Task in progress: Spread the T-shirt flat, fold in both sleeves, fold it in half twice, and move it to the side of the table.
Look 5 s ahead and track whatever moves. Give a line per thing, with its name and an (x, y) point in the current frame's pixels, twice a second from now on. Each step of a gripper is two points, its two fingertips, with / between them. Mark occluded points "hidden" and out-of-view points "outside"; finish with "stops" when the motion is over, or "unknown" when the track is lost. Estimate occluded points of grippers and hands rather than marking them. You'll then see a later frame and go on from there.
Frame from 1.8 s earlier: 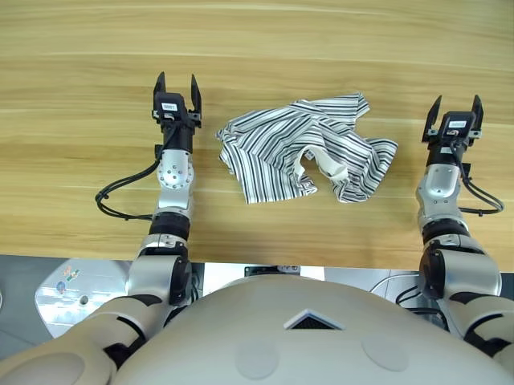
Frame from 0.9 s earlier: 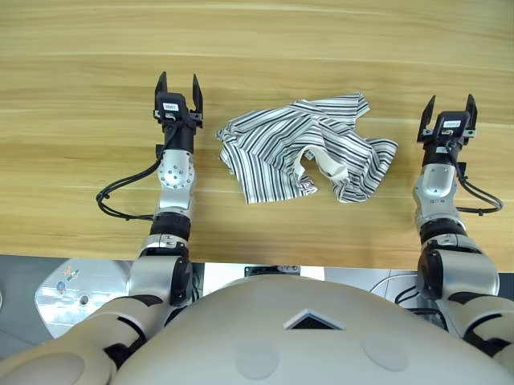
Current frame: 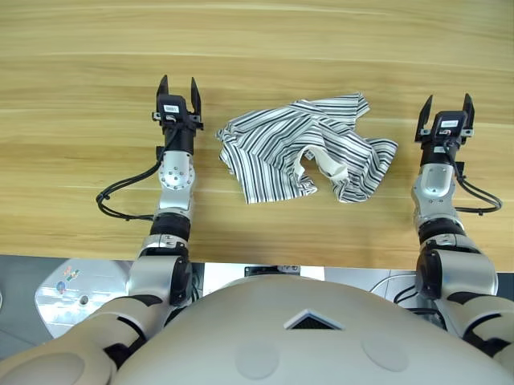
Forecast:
black and white striped T-shirt: (304, 148) (303, 148) (303, 149) (304, 149) (304, 149) (304, 149) (304, 148) (304, 148) (304, 147) (302, 143) (293, 133)
left gripper: (166, 75)/(193, 77) (178, 79)/(208, 86) (216, 122)/(241, 140) (271, 184)/(285, 213) (282, 182)/(295, 209) (278, 176)/(291, 202) (273, 169)/(287, 195) (272, 164)/(286, 189) (274, 163)/(288, 188) (273, 168)/(277, 175) (245, 156)/(248, 158)
right gripper: (432, 95)/(467, 93) (408, 108)/(445, 100) (369, 153)/(400, 135) (325, 211)/(345, 186) (318, 213)/(338, 192) (323, 207)/(342, 187) (328, 201)/(346, 182) (337, 192)/(345, 186) (340, 188)/(343, 184) (338, 185)/(342, 182) (358, 150)/(362, 147)

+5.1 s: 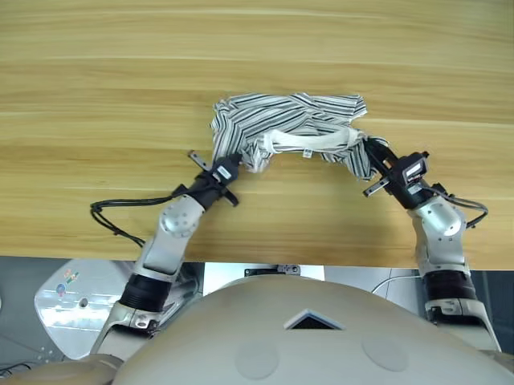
black and white striped T-shirt: (291, 131) (292, 152) (283, 81) (276, 47) (273, 65) (273, 100) (272, 127) (245, 145) (235, 149) stops
left gripper: (238, 152)/(242, 155) (232, 185)/(234, 188) outside (165, 50)/(169, 53) (168, 65)/(177, 70) (173, 91)/(192, 99) (231, 126)/(256, 135) (205, 157)/(230, 168) (197, 155)/(220, 169) (164, 169)/(178, 190) (137, 179)/(144, 202)
right gripper: (363, 141)/(367, 138) (349, 207)/(351, 203) outside (381, 73)/(385, 70) (397, 86)/(402, 82) (423, 109)/(429, 102) (447, 94)/(457, 84) (419, 48)/(429, 43) (367, 92)/(377, 85) (369, 95)/(379, 88) (371, 99)/(382, 91)

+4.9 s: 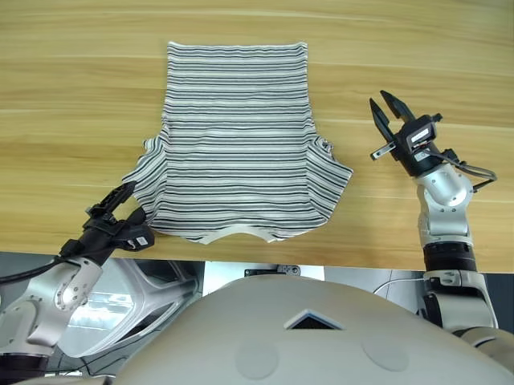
left gripper: (137, 181)/(145, 206) (138, 170)/(143, 186) (139, 159)/(142, 167) (141, 162)/(143, 165) (168, 157)/(170, 160) (184, 153)/(185, 157) (188, 163)/(191, 175) (190, 168)/(199, 182) (174, 156)/(187, 169) (179, 147)/(194, 162) (183, 142)/(200, 157)
right gripper: (370, 98)/(381, 90) (375, 101)/(386, 94) (380, 105)/(391, 98) (381, 111)/(391, 105) (377, 115)/(388, 109) (377, 117)/(388, 110) (377, 117)/(388, 109) (377, 116)/(388, 109) (372, 181)/(378, 174) (358, 172)/(363, 165) (349, 167)/(353, 160)

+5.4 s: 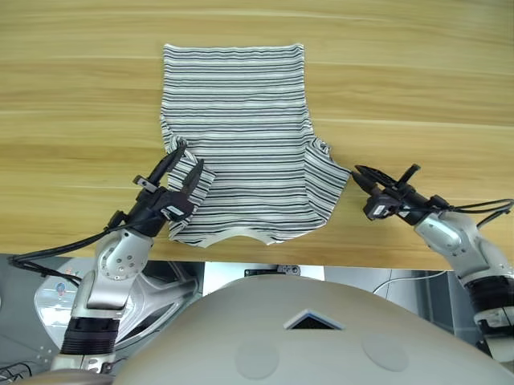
left gripper: (186, 144)/(203, 159) (191, 148)/(207, 160) (196, 149)/(212, 164) (198, 148)/(213, 162) (203, 151)/(218, 164) (208, 152)/(223, 166) (207, 165)/(218, 181) (201, 188)/(207, 206) (195, 211)/(196, 231) (207, 215)/(204, 232) (215, 225)/(211, 233)
right gripper: (351, 172)/(355, 165) (345, 182)/(352, 169) (342, 178)/(344, 166) (345, 170)/(344, 166) (308, 183)/(305, 177) (286, 199)/(287, 189) (292, 209)/(294, 196) (317, 212)/(319, 199) (341, 216)/(343, 201) (338, 222)/(337, 206) (332, 224)/(329, 213)

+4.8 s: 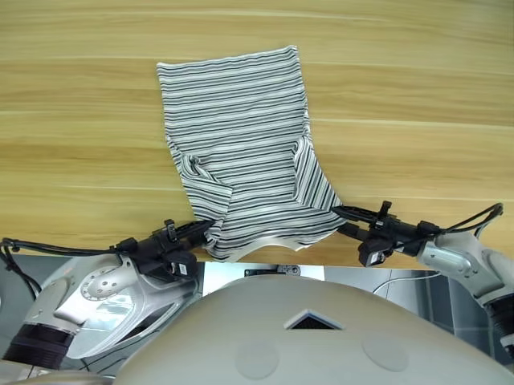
black and white striped T-shirt: (244, 156) (245, 157) (246, 157) (246, 142) (243, 113) (240, 100) (238, 96) (238, 95) (243, 94) (278, 130) (267, 154)
left gripper: (215, 221)/(209, 234) (214, 226)/(211, 230) (202, 204)/(201, 209) (187, 159)/(188, 164) (177, 104)/(181, 108) (172, 72)/(182, 77) (168, 52)/(187, 58) (122, 31)/(156, 35) (111, 38)/(146, 39) (137, 46)/(171, 51) (171, 64)/(199, 77)
right gripper: (335, 226)/(331, 209) (326, 226)/(323, 221) (323, 218)/(320, 213) (319, 169)/(318, 162) (305, 99)/(307, 91) (303, 67)/(312, 56) (306, 53)/(325, 40) (239, 78)/(262, 54) (278, 83)/(302, 67) (306, 138)/(330, 119) (286, 163)/(309, 139)

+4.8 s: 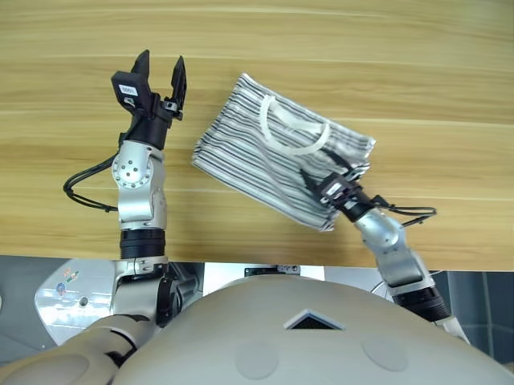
black and white striped T-shirt: (284, 152) (248, 156) (242, 160) (253, 154) (257, 149) (258, 146) (264, 143) (276, 146) (283, 152) stops
left gripper: (148, 50)/(181, 55) (197, 80)/(218, 101) (189, 103)/(214, 116) (189, 143)/(214, 142) (209, 158)/(233, 160) (233, 165)/(256, 175) (250, 163)/(273, 179) (239, 144)/(263, 162) (217, 138)/(238, 157) (225, 160)/(232, 182) (232, 182)/(226, 207)
right gripper: (300, 168)/(322, 148) (270, 157)/(295, 130) (258, 218)/(272, 190) (291, 174)/(312, 153) (292, 158)/(315, 138) (282, 156)/(305, 134) (282, 154)/(305, 133) (297, 154)/(320, 135) (311, 165)/(332, 145) (322, 187)/(333, 164) (333, 208)/(335, 182)

